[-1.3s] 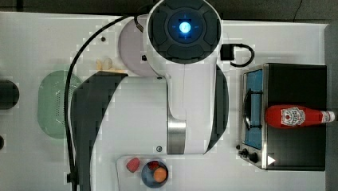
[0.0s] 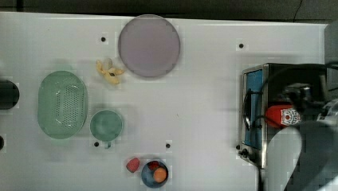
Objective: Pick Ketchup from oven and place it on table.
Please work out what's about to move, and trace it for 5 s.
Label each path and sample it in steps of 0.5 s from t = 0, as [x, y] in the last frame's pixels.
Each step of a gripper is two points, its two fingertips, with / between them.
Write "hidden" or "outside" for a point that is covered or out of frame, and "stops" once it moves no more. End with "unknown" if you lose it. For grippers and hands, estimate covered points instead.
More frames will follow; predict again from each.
red ketchup bottle: [298, 116] hidden hidden hidden hidden [307, 99] [240, 71] [167, 72] [183, 96] [186, 103] [182, 103]
gripper: [298, 134]/[288, 99] [314, 132]/[311, 102] [287, 131]/[284, 105] [291, 128]/[292, 107] [300, 127]/[300, 107] [311, 114]/[307, 90] [248, 82]/[234, 57] [158, 100]/[141, 86] [177, 116]/[165, 102] [184, 118]/[174, 106] [181, 121]/[167, 106]

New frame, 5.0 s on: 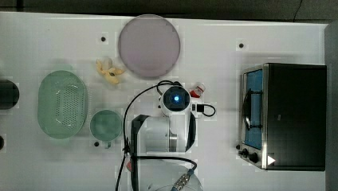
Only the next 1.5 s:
gripper: [181, 122]/[167, 106] [180, 113]/[163, 94] [191, 95]/[169, 69] [193, 95]/[165, 64]

